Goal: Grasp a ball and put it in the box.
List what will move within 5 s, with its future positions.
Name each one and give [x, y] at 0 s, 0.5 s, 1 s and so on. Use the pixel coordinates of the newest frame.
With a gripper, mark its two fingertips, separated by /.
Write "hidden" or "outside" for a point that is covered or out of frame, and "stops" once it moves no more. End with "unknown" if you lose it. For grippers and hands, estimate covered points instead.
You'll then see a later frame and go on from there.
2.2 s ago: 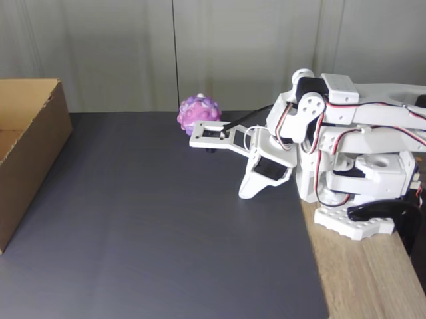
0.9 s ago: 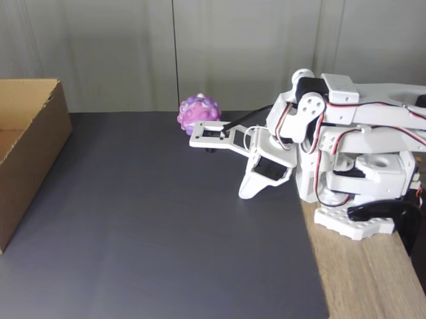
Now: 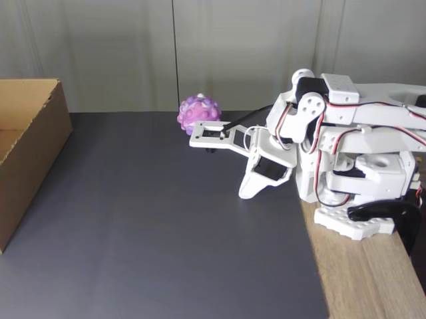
gripper: [154, 115]/[154, 115] [154, 115]/[154, 115] [154, 115]/[154, 115] [158, 106]/[158, 106] [157, 99]/[157, 99] [157, 44]/[157, 44] outside outside outside outside/[149, 0] outside/[156, 28]

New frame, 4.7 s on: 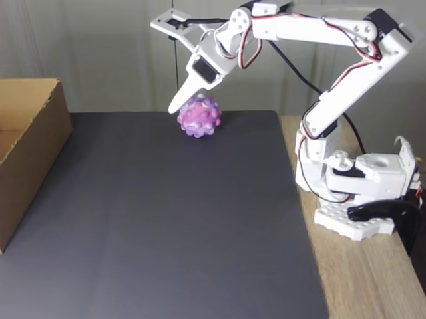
pink and purple bumpy ball: [199, 116] [198, 117] [196, 120] [195, 121] [195, 120] [192, 124] [184, 121] [150, 86] [85, 24] [12, 11] [0, 37]
gripper: outside/[155, 17] [149, 3]/[153, 39] [144, 18]/[148, 47] [145, 28]/[148, 46] [146, 29]/[146, 33] [145, 31]/[145, 32] [129, 3]/[129, 5] outside outside outside outside

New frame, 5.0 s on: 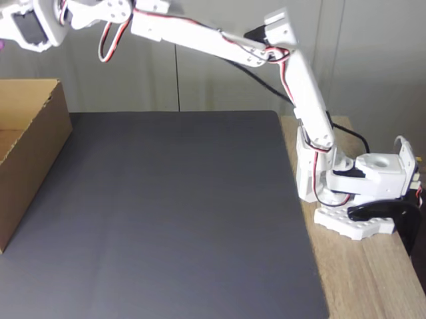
gripper: outside outside outside outside outside outside outside [161, 2]/[161, 2] [150, 58]/[150, 59] [156, 102]/[156, 102] [157, 106]/[157, 106]

